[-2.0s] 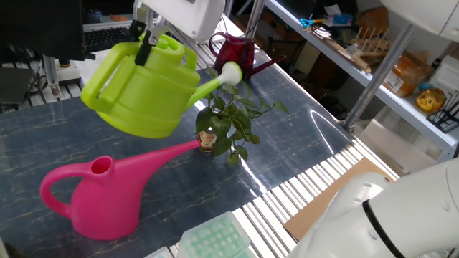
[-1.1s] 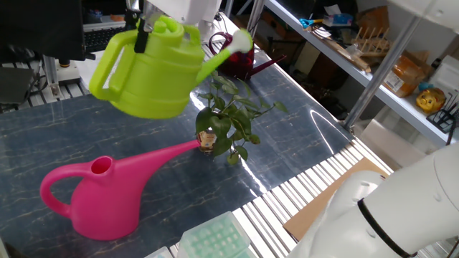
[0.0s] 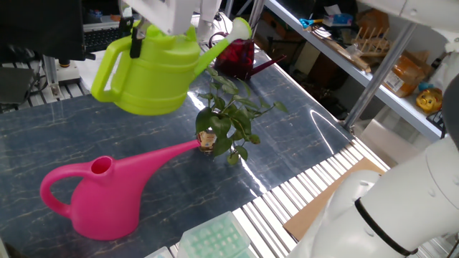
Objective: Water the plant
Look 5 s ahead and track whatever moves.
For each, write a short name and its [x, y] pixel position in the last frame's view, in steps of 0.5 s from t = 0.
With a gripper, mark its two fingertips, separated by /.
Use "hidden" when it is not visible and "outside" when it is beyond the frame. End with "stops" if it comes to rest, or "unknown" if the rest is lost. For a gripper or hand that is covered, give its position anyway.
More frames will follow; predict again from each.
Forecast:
lime green watering can: [155, 68] [150, 70] [146, 70] [142, 71] [137, 73] [137, 79] [138, 85] [139, 86] [139, 87] [136, 90] [136, 94]
gripper: [132, 56]/[125, 51] [130, 59]/[123, 54] [126, 60]/[119, 56] [123, 61]/[116, 57] [127, 69]/[119, 66] [130, 80]/[123, 78] [132, 84]/[124, 81] [133, 83]/[125, 81] [133, 85]/[125, 83] [132, 87]/[124, 85] [132, 92]/[124, 90]

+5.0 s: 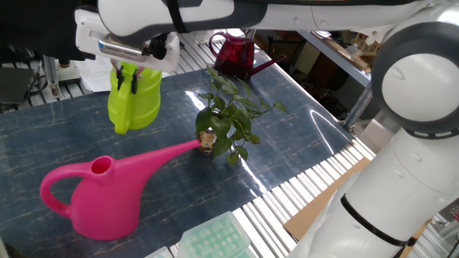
lime green watering can: [136, 94] [133, 105] [130, 115] [129, 117] [128, 120] [127, 123] stops
gripper: [132, 92]/[124, 90] [130, 104]/[123, 102] [128, 114]/[121, 113] [127, 122]/[119, 121] [128, 128]/[120, 128] [128, 130]/[121, 129] [128, 130]/[121, 130] [128, 130]/[121, 130] [128, 130]/[121, 130] [142, 128]/[109, 126] [149, 114]/[115, 113]

